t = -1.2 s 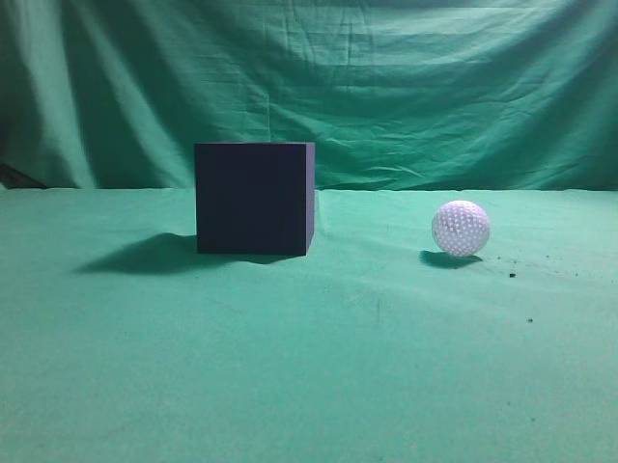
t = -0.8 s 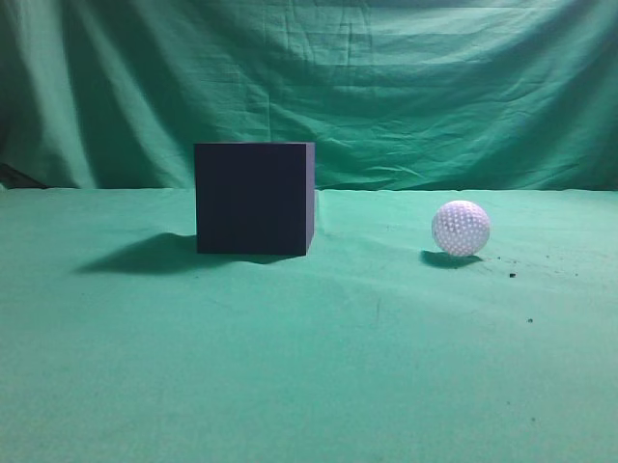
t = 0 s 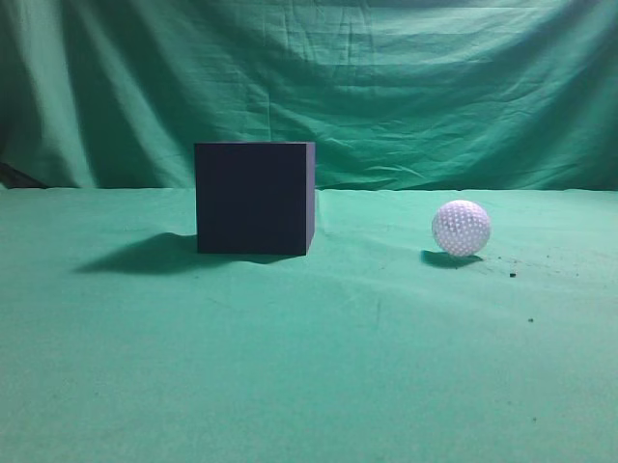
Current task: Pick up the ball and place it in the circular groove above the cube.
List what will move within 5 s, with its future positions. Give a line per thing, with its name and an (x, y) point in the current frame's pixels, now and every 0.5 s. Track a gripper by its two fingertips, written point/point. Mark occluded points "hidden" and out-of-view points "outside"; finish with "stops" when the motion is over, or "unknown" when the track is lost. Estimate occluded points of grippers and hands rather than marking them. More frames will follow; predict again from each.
white dimpled ball: (461, 229) (461, 229) (461, 229) (461, 229) (461, 228) (439, 170) (378, 41) (264, 84) (258, 122) (257, 136) (256, 143)
robot's right gripper: outside outside outside (500, 108)/(525, 110) (425, 211)/(476, 208) (436, 239)/(466, 236) (358, 43)/(388, 52) (227, 87)/(260, 98) (232, 132)/(264, 139) (219, 42)/(274, 61) outside

